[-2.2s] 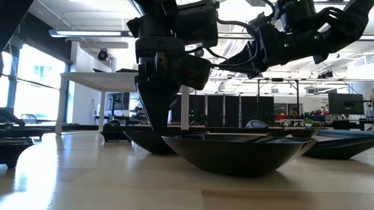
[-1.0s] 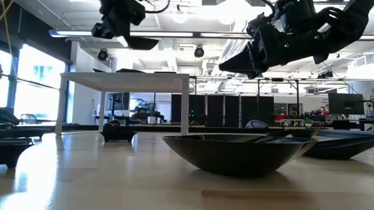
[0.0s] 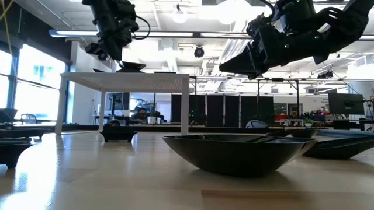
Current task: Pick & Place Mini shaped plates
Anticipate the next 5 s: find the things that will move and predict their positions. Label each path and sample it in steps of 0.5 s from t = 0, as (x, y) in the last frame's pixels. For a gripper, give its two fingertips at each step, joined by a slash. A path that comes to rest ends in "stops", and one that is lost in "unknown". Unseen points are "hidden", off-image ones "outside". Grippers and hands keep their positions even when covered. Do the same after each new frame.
robot's left gripper: (120, 64)/(120, 64) (122, 68)/(122, 68) (118, 70)/(121, 69) (118, 64)/(120, 63) (142, 57)/(142, 57) (187, 25)/(187, 25) (176, 31)/(176, 31) (136, 83)/(135, 83) (107, 113)/(102, 112) (107, 130)/(98, 135) (105, 137)/(105, 137)
robot's right gripper: (219, 69)/(219, 69) (219, 69)/(219, 69) (219, 69)/(219, 69) (219, 69)/(219, 69) (219, 69)/(219, 69) (219, 69)/(219, 69) (217, 60)/(217, 60) (226, 53)/(226, 53) (229, 50)/(229, 50) (230, 46)/(230, 46) (230, 46)/(230, 46)

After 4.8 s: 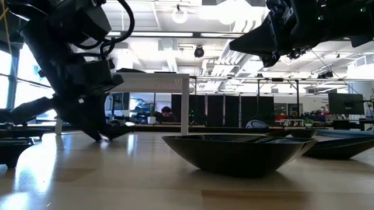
black square mini dish: (116, 131) (129, 115) (151, 58) (162, 39) (164, 55) (166, 71) stops
robot's left gripper: (107, 135)/(102, 139) (113, 124)/(113, 124) (144, 38)/(144, 38) (164, 50)/(164, 50) (164, 66)/(164, 66) (164, 65)/(164, 67) (170, 53)/(170, 53) (158, 28)/(158, 28) (133, 33)/(133, 33) (130, 50)/(130, 50) (129, 57)/(129, 57)
robot's right gripper: (230, 46)/(230, 46) (230, 46)/(230, 46) (231, 43)/(231, 43) (234, 37)/(234, 37) (234, 36)/(234, 36) (234, 36)/(234, 36) (236, 35)/(236, 35) (229, 57)/(229, 57) (275, 94)/(278, 96) (292, 131)/(298, 133) (292, 139)/(292, 139)

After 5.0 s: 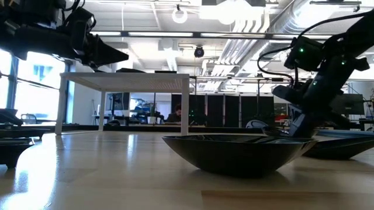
black teardrop mini dish: (276, 132) (260, 108) (243, 72) (222, 50) (183, 22) (158, 6) hidden hidden (138, 2) (117, 11) (107, 31)
robot's left gripper: (129, 56)/(129, 56) (128, 55)/(128, 55) (132, 53)/(132, 53) (136, 29)/(136, 29) (149, 22)/(151, 19) (154, 17)/(156, 12) (155, 10)/(157, 6) (156, 6)/(156, 6) outside (110, 10)/(110, 10) (99, 42)/(99, 42)
robot's right gripper: (292, 139)/(292, 139) (268, 115)/(268, 115) (252, 81)/(252, 81) (234, 58)/(234, 58) (189, 36)/(189, 36) (175, 18)/(175, 18) (174, 18)/(174, 18) (172, 20)/(174, 20) (166, 41)/(173, 41) (171, 61)/(171, 61) (162, 63)/(163, 63)

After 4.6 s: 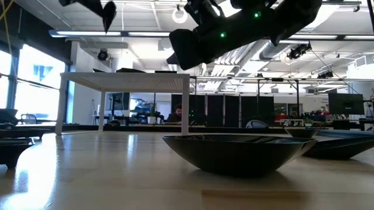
black teardrop mini dish: (109, 15) (106, 37) (103, 59) (105, 64) (111, 57) (117, 51) (113, 55) (110, 58) (108, 61) (106, 62) (104, 63)
robot's left gripper: (105, 17)/(105, 17) (94, 50)/(94, 50) (92, 68)/(92, 68) (103, 62)/(103, 62) (114, 56)/(114, 56) (110, 52)/(110, 52) (105, 54)/(105, 54) (101, 61)/(101, 61) (98, 63)/(98, 63) (97, 62)/(97, 62) (93, 63)/(93, 63)
robot's right gripper: (168, 62)/(169, 62) (161, 63)/(162, 63) (159, 63)/(159, 63) (158, 62)/(158, 62) (155, 55)/(155, 55) (154, 66)/(154, 66) (153, 67)/(153, 67) (152, 65)/(152, 65) stops

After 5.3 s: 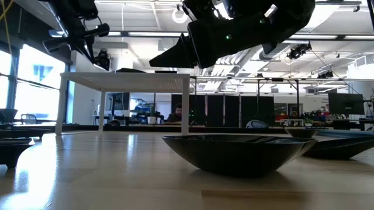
black teardrop mini dish: (102, 63) (102, 63) (103, 65) hidden hidden hidden hidden (103, 73) (103, 73) (102, 73) (100, 72)
robot's left gripper: (94, 63)/(94, 63) (95, 63)/(95, 63) (94, 65)/(95, 65) (93, 65)/(97, 64) (87, 66)/(87, 66) (80, 73)/(80, 73) (90, 73)/(90, 73) (94, 75)/(94, 75) (101, 73)/(101, 73) (97, 72)/(97, 72) (102, 71)/(102, 71)
robot's right gripper: (151, 63)/(151, 63) (150, 63)/(150, 63) (150, 63)/(150, 63) (150, 63)/(150, 63) (149, 59)/(149, 59) (148, 54)/(148, 54) stops

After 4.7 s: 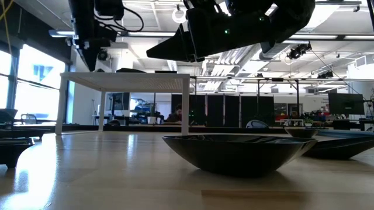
robot's left gripper: (93, 72)/(93, 72) (97, 70)/(97, 70) (91, 69)/(91, 69) (93, 72)/(93, 72) (100, 73)/(100, 73) (87, 70)/(87, 70) (90, 79)/(90, 79) (95, 79)/(95, 79) (99, 64)/(99, 64) (131, 48)/(131, 48) (133, 41)/(133, 41)
robot's right gripper: (148, 53)/(148, 53) (148, 54)/(148, 54) (148, 54)/(148, 54) (148, 54)/(148, 54) (148, 54)/(148, 54) (148, 54)/(148, 54) (148, 55)/(148, 55) (148, 55)/(148, 55) (149, 58)/(149, 58) (161, 61)/(161, 61) (229, 68)/(229, 68)

